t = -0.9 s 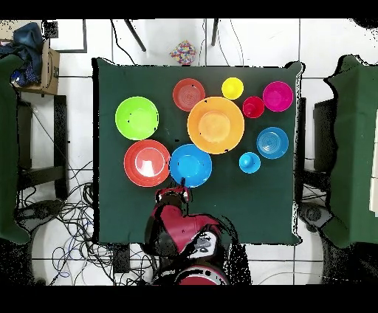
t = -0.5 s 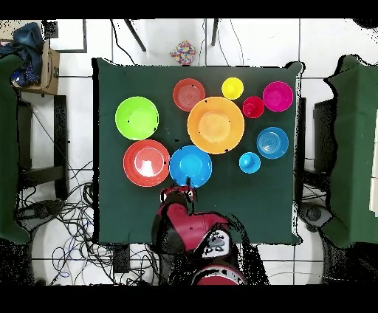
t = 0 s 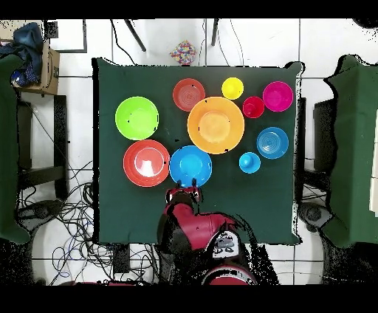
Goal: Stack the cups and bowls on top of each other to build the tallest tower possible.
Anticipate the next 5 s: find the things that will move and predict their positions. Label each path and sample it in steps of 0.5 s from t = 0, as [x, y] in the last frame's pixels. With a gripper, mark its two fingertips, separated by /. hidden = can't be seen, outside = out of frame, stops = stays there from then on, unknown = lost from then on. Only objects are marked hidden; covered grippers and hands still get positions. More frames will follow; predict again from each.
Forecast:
large blue bowl: [191, 167] [190, 167] [190, 167] [190, 167] [191, 167] [190, 168] [198, 171] [200, 172] [203, 171] [212, 175] [213, 170]
gripper: [180, 180]/[191, 179] [177, 181]/[187, 180] [173, 183]/[184, 180] [169, 181]/[178, 177] [169, 184]/[177, 179] [174, 186]/[183, 182] [183, 180]/[183, 180] [183, 178]/[183, 178] [183, 173]/[183, 173] [192, 173]/[192, 173] [190, 165]/[190, 165]

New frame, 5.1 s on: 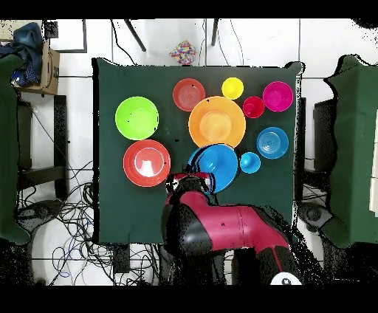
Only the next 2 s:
large blue bowl: [213, 169] [206, 166] [218, 165] [232, 166] [235, 167]
gripper: [190, 164]/[190, 164] [183, 161]/[183, 161] [189, 159]/[189, 159] [209, 159]/[209, 159] [210, 156]/[210, 156]

